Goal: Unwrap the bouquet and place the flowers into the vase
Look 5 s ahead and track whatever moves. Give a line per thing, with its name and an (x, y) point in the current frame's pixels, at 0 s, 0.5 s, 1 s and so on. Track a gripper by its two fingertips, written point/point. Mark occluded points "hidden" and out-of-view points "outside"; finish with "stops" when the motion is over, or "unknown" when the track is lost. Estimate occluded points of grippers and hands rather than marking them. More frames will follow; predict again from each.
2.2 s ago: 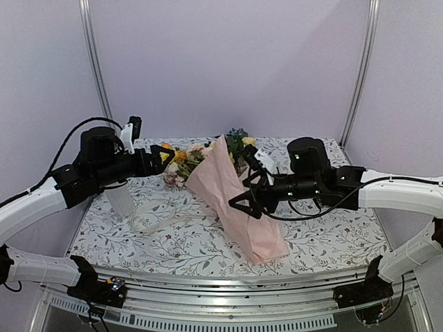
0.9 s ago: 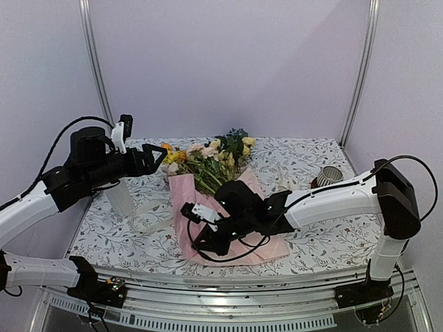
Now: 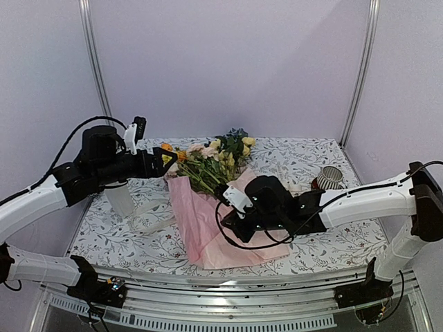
pink wrapping paper: (227, 223) (227, 223) (227, 223) (223, 225) (215, 228) (214, 228) (213, 228) (213, 228) (213, 228) (213, 231) (213, 233)
robot's left gripper: (156, 158)/(177, 157) (162, 140)/(171, 139) (233, 164)/(233, 164) (209, 205)/(209, 205) (172, 236)/(172, 236) (174, 231)/(174, 231) (191, 195)/(191, 195) (206, 194)/(206, 194) (210, 200)/(210, 200) (205, 206)/(205, 206) (190, 222)/(190, 222)
robot's right gripper: (223, 222)/(225, 220) (239, 204)/(241, 202) (257, 198)/(259, 198) (260, 202)/(262, 201) (242, 212)/(243, 211) (232, 216)/(237, 213) (228, 219)/(235, 215) (232, 218)/(239, 214) (237, 212)/(243, 209) (236, 215)/(243, 212) (237, 216)/(244, 213)

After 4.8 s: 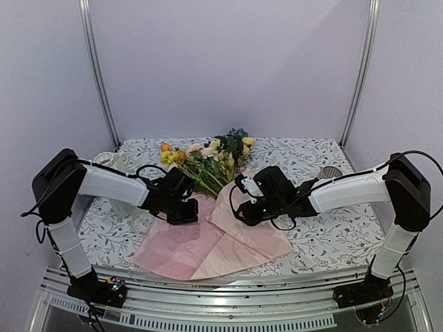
robot's left gripper: (196, 218)/(196, 218) (188, 220)/(188, 220) (185, 216)/(185, 216) (182, 219)/(182, 219) (182, 220)/(182, 220) (181, 221)/(181, 221) (180, 219)/(180, 219) (182, 217)/(182, 217) (184, 219)/(184, 219) stops
robot's right gripper: (236, 216)/(243, 212) (236, 214)/(244, 210) (222, 215)/(234, 206) (213, 229)/(231, 213) (217, 232)/(233, 214) (224, 221)/(230, 215) (227, 200)/(227, 200) (254, 181)/(255, 181) (280, 168)/(289, 165) (236, 206)/(258, 188) (216, 228)/(235, 206)

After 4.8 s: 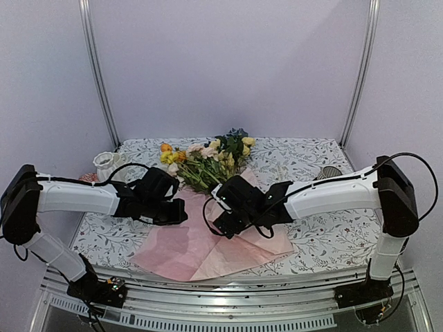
pink wrapping paper: (213, 233) (213, 233) (213, 233) (215, 232) (217, 231) (220, 230) (227, 226) (234, 223) stops
robot's left gripper: (187, 217)/(187, 217) (184, 220)/(184, 220) (183, 218)/(183, 218) (183, 219)/(183, 219) (191, 215)/(191, 215) (191, 218)/(191, 218) (188, 225)/(188, 225) (186, 227)/(186, 227) (186, 227)/(186, 227) (188, 221)/(188, 221) (200, 208)/(200, 208)
robot's right gripper: (220, 223)/(240, 201) (223, 227)/(240, 205) (240, 201)/(253, 189) (277, 184)/(292, 176) (269, 185)/(276, 181) (270, 183)/(270, 183) (288, 175)/(289, 175) (314, 185)/(314, 185) (324, 185)/(324, 186) (321, 175)/(332, 178) (288, 177)/(294, 177)

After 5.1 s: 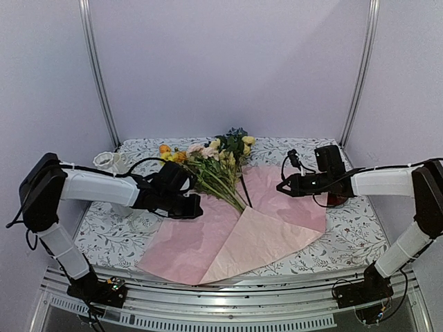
pink wrapping paper: (237, 223) (237, 223) (237, 223) (237, 223) (237, 223) (237, 223) (239, 227) (243, 233) (244, 235) (246, 238) (247, 239)
robot's left gripper: (202, 213)/(202, 213) (200, 220)/(200, 220) (206, 221)/(206, 221) (220, 231)/(220, 231) (220, 242)/(220, 242) (232, 252)/(232, 252) (258, 267)/(258, 267) (256, 287)/(256, 287) (253, 289)/(253, 289) (226, 273)/(226, 273) (212, 231)/(212, 231)
robot's right gripper: (278, 188)/(278, 188) (277, 200)/(277, 200) (281, 200)/(281, 201) (279, 200)/(280, 200) (278, 199)/(279, 199) (278, 201)/(279, 201) (280, 198)/(280, 198) (276, 205)/(276, 204) (281, 254)/(281, 253) (290, 260)/(291, 260) (286, 238)/(287, 237)

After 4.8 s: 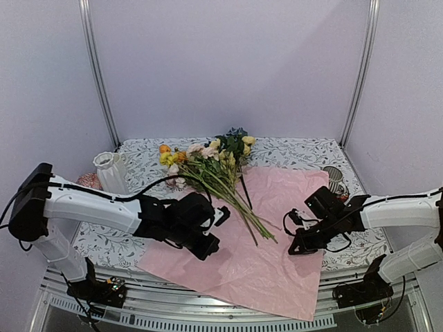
orange flower stem: (205, 175) (205, 175) (205, 175) (205, 175) (205, 175) (205, 175) (205, 175) (205, 175) (205, 174) (207, 165) (209, 155)
robot's left gripper: (217, 249)/(217, 249) (197, 213)/(198, 213) (179, 201)/(204, 202) (168, 185)/(192, 183) stops
robot's right gripper: (289, 253)/(290, 253) (278, 220)/(281, 220) (253, 201)/(257, 200) (244, 201)/(248, 199) (241, 208)/(243, 207) (240, 208)/(243, 207) (239, 208)/(243, 206) (241, 205)/(244, 203) (242, 205)/(245, 204) (243, 209)/(245, 208) (245, 202)/(246, 202)

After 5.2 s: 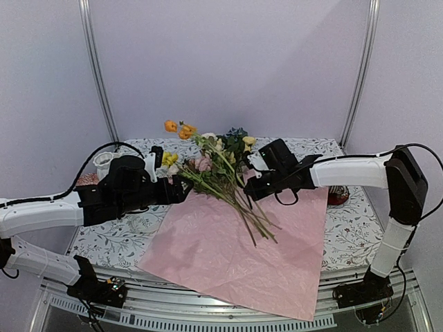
orange flower stem: (210, 152) (204, 132) (196, 116) (190, 115) (184, 113) (173, 106) (109, 85) (50, 66) (37, 56) (53, 57) (73, 63)
robot's left gripper: (170, 185)/(192, 183) (193, 176)/(211, 172) (204, 149)/(216, 144) (208, 133)/(214, 130) (209, 130)/(211, 129) (201, 127)/(201, 127) (149, 112)/(149, 112) (61, 78)/(62, 78) (49, 67)/(50, 67) (75, 82)/(76, 82) (89, 100)/(89, 100)
robot's right gripper: (245, 191)/(246, 191) (245, 185)/(246, 185) (243, 186)/(244, 185) (242, 188)/(242, 187) (241, 194)/(242, 193) (243, 202)/(252, 191) (258, 178)/(280, 165) (261, 180)/(284, 167) stops

